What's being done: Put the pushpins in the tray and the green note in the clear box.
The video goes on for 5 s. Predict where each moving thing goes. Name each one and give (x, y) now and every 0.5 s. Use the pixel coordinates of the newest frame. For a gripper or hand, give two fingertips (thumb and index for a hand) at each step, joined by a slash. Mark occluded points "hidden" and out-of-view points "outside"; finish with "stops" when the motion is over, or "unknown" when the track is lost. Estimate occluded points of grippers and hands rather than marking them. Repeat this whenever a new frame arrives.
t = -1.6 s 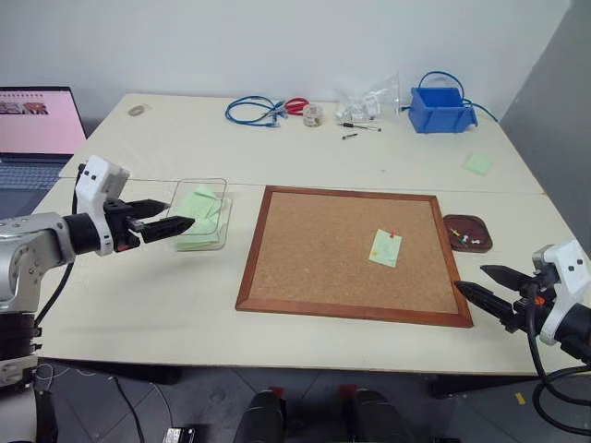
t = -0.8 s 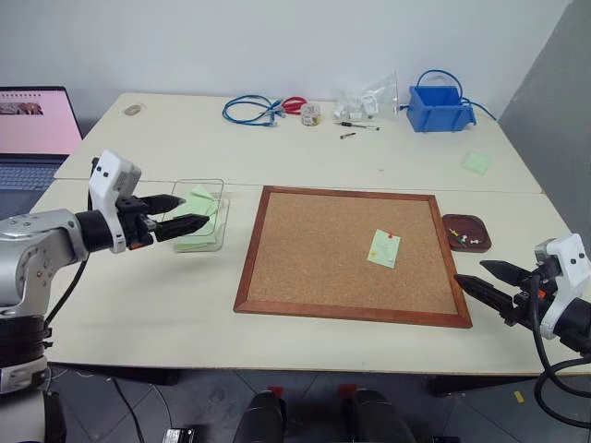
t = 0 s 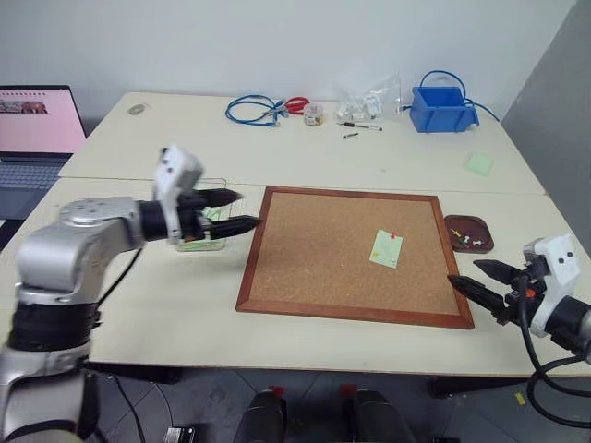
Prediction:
red pushpin: (391, 235) (391, 235) (391, 235) (391, 235) (391, 235) (390, 236) (389, 236) (393, 234) (400, 227) hidden hidden
left gripper: (261, 221)/(242, 196) (305, 231)/(294, 217) (340, 240)/(337, 235) (341, 245)/(339, 242) stops
right gripper: (447, 277)/(473, 262) (423, 255)/(450, 241) (403, 236)/(429, 222) (392, 232)/(417, 219) (379, 239)/(401, 227) (383, 237)/(393, 231) (387, 236)/(389, 234) (390, 234)/(393, 231) (397, 227)/(400, 224) (458, 221)/(461, 220) (455, 226)/(459, 224)
human hand: outside outside outside outside outside outside (34, 196)/(46, 190) outside outside outside (27, 186)/(42, 182)

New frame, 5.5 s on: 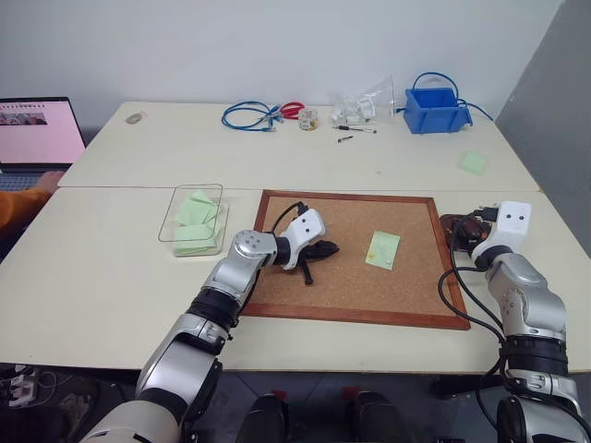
white pushpin: (387, 262) (387, 262) (387, 262) (387, 262) (387, 262) (387, 260) (386, 249) hidden hidden hidden hidden
right gripper: (447, 222)/(468, 221) (439, 224)/(465, 218) (396, 250)/(419, 237) (372, 272)/(389, 258) (379, 267)/(387, 259) (384, 259)/(386, 257) (396, 244)/(399, 242) (454, 230)/(457, 228) (431, 233)/(444, 226) (407, 237)/(431, 223) (370, 254)/(394, 237)
human hand: (42, 178)/(53, 172) outside outside outside outside (30, 202)/(42, 195) outside outside outside outside outside

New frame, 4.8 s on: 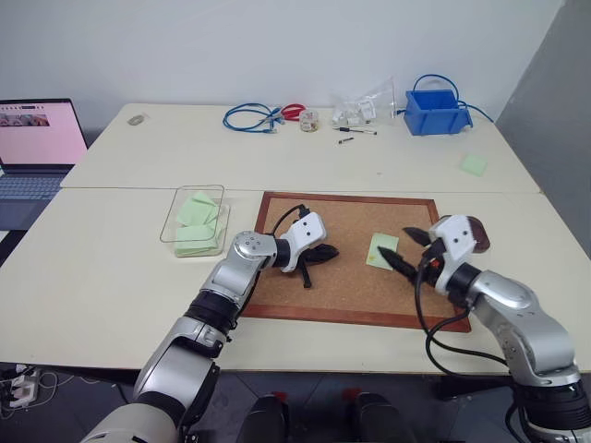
yellow pushpin: (372, 258) (372, 258) (372, 258) (372, 258) (371, 243) (379, 235) (374, 227) (371, 221) (374, 213) (377, 205) (387, 202)
green note: (382, 251) (382, 251) (382, 251) (383, 251) (380, 236) (385, 228) (378, 222) (374, 218) (374, 216) (375, 214) (359, 208)
left gripper: (339, 253)/(337, 250) (340, 253)/(338, 250) (340, 254)/(338, 251) (340, 254)/(338, 251) (340, 254)/(338, 251) (346, 240)/(344, 224) (359, 239)/(364, 207) (366, 237)/(374, 205) (369, 229)/(374, 209) (373, 220)/(375, 213) (357, 214)/(360, 210)
right gripper: (378, 246)/(403, 229) (359, 265)/(381, 248) (365, 259)/(372, 252) (366, 257)/(370, 253) (367, 242)/(369, 239) (374, 233)/(377, 230) (369, 226)/(372, 223) (367, 220)/(369, 217) (369, 212)/(372, 209) (372, 204)/(375, 201) (383, 201)/(386, 198)

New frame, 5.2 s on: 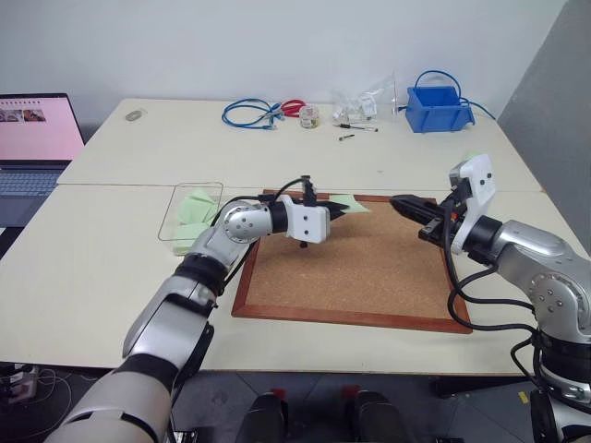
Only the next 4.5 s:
yellow pushpin: (393, 201) hidden hidden hidden (461, 237) hidden hidden hidden hidden hidden
green note: (349, 204) (373, 223) (394, 237) (391, 231) (342, 202) (224, 178) (195, 187) (196, 193) (196, 199) (197, 203)
left gripper: (346, 212)/(350, 207) (373, 228)/(370, 223) (390, 244)/(386, 239) (386, 238)/(382, 234) (337, 210)/(333, 207) (226, 185)/(221, 184) (199, 194)/(194, 194) (204, 195)/(184, 195) (209, 196)/(174, 195) (214, 191)/(169, 190)
right gripper: (390, 201)/(392, 197) (460, 204)/(463, 201) (461, 228)/(464, 225) (447, 229)/(468, 221) (404, 226)/(432, 207) (351, 223)/(374, 193) (347, 215)/(369, 186) stops

